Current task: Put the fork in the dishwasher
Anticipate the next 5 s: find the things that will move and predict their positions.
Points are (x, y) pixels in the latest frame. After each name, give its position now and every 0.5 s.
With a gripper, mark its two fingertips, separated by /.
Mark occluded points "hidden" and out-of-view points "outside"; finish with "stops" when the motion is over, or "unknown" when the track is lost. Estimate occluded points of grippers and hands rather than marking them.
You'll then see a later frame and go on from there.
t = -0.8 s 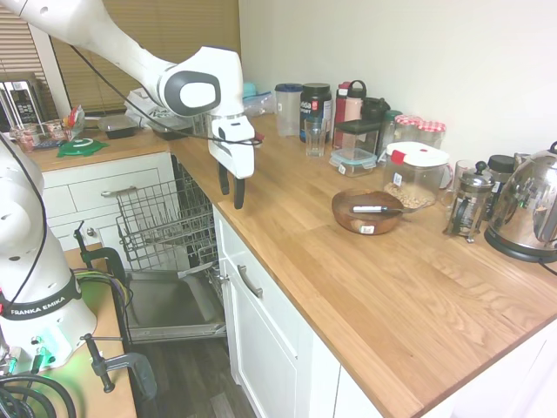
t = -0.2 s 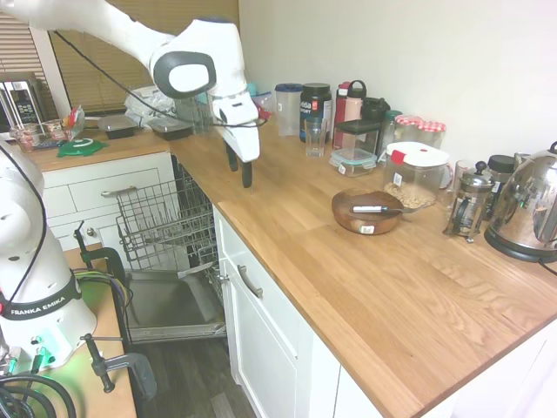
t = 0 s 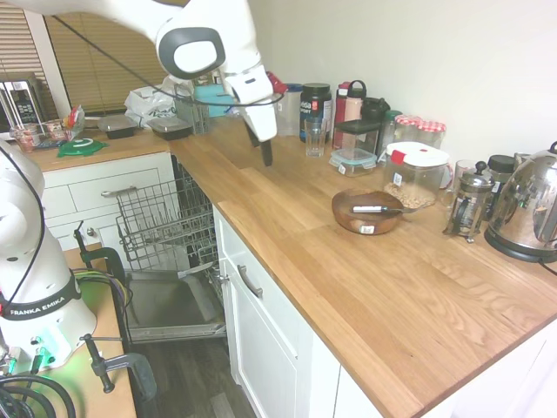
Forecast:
white-handled fork: (390, 209) (390, 209) (390, 209) (390, 209) (390, 210) (389, 204) (388, 197) (351, 159) (262, 147) (153, 177) (143, 182)
robot gripper: (268, 165)/(256, 146) (339, 179)/(328, 159) (370, 208)/(360, 187) (381, 218)/(374, 197) (377, 220)/(374, 209) (376, 216)/(375, 209) (377, 209)/(375, 204) (342, 173)/(340, 169) (262, 157)/(259, 154) (154, 186)/(151, 183) (140, 191)/(137, 189)

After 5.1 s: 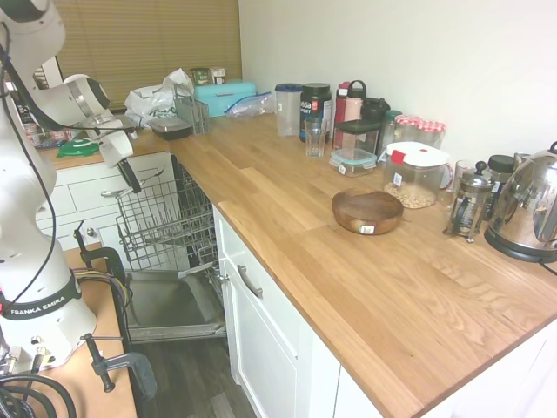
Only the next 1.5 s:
white-handled fork: (141, 183) (140, 201) (142, 203) (144, 204)
robot gripper: (138, 192)/(135, 190) (140, 206)/(136, 205) (144, 205)/(139, 204) (147, 202)/(143, 201)

